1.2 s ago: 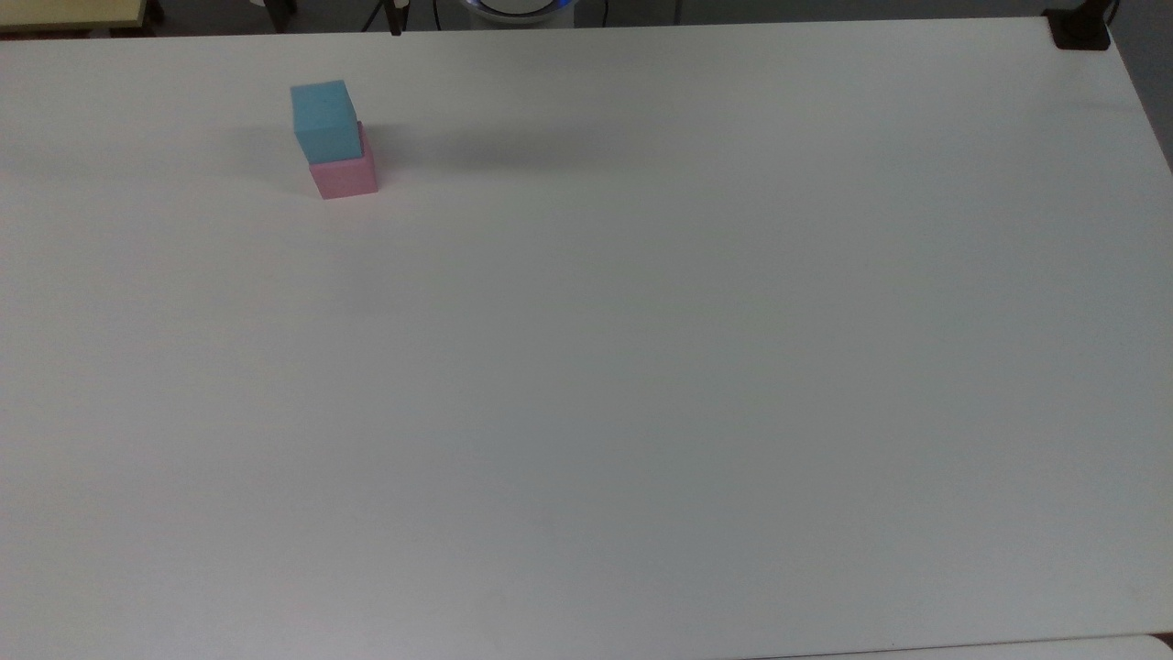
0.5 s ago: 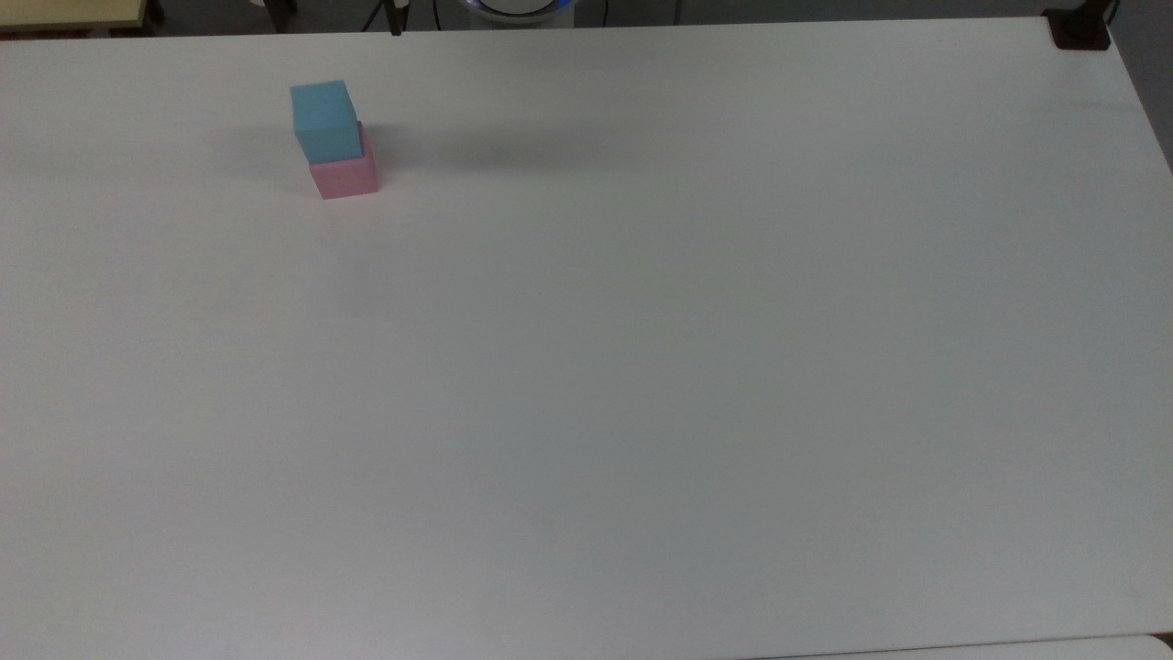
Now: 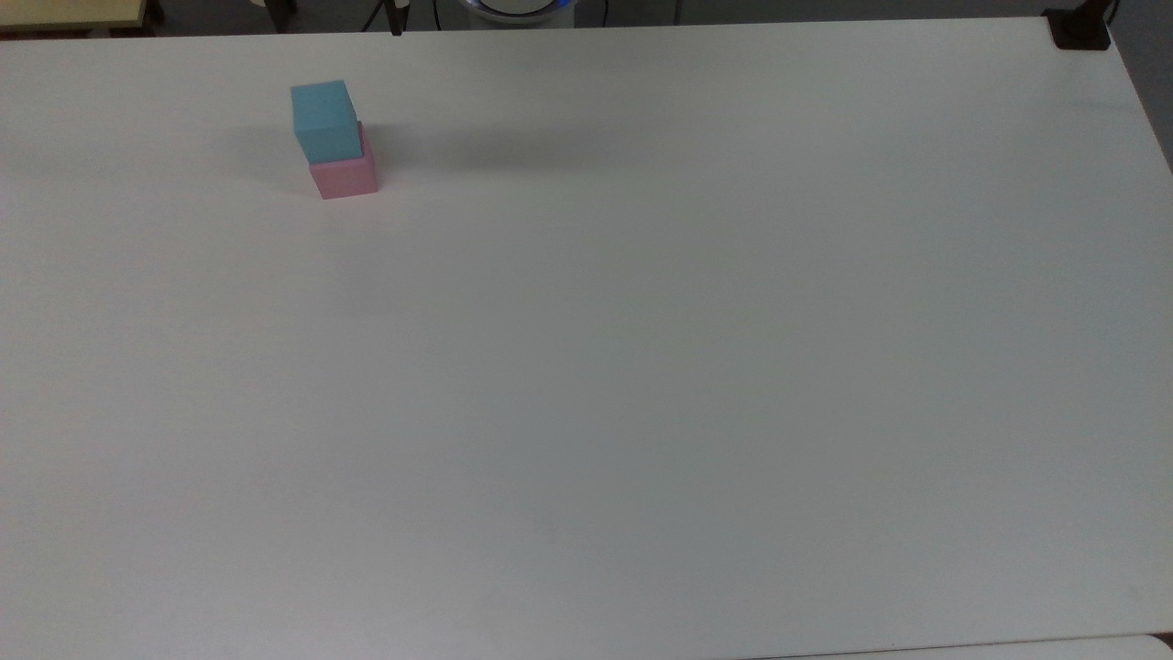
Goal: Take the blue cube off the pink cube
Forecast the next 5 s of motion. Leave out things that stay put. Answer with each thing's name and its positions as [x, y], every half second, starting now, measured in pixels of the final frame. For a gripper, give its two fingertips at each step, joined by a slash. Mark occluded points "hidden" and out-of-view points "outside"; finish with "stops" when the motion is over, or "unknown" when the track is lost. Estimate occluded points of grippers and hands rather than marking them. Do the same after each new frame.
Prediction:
blue cube: [326, 121] [326, 121] [326, 121] [326, 121] [326, 121] [326, 121] [326, 121] [320, 122] [336, 141] [424, 192] [514, 235]
black two-finger gripper: [282, 31]/[396, 35] [280, 26]/[394, 29] [251, 19]/[362, 11] [221, 40]/[323, 18] [258, 90]/[349, 71] [276, 113]/[358, 99] [289, 118]/[355, 108] [289, 117]/[344, 111] [305, 133]/[360, 129] [395, 184]/[449, 182] [487, 230]/[538, 225]

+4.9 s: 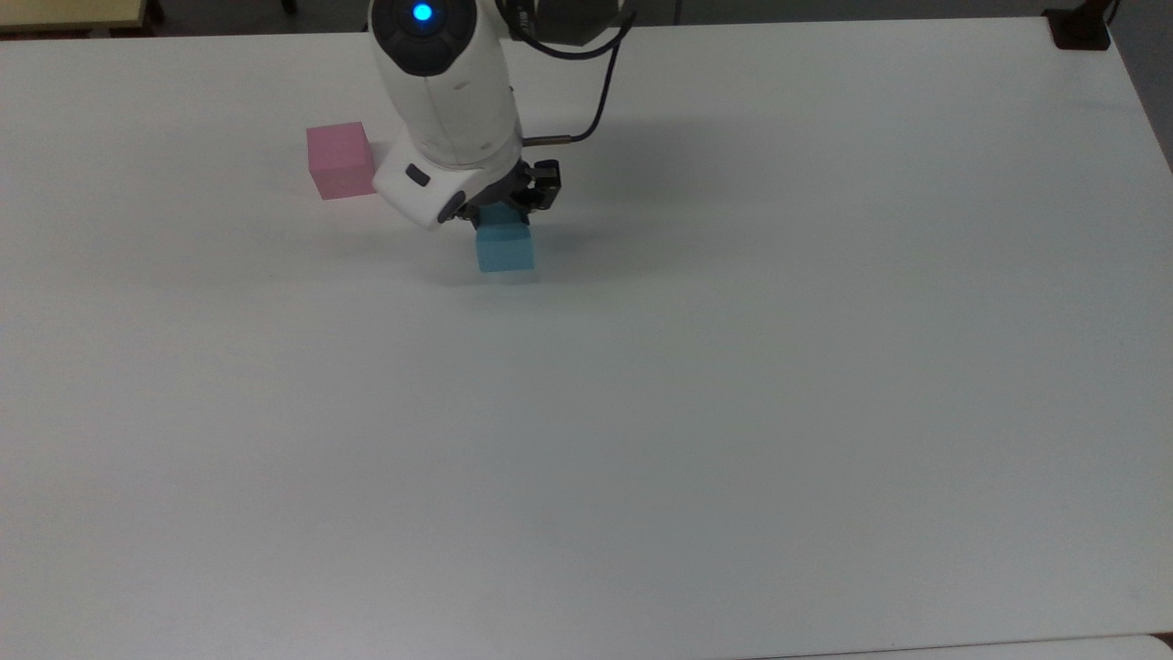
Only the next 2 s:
blue cube: [504, 231] [563, 256] [581, 262] stops
black two-finger gripper: [476, 226]/[528, 222] [536, 248]/[588, 243] [544, 252]/[616, 249] [466, 172]/[560, 175] outside

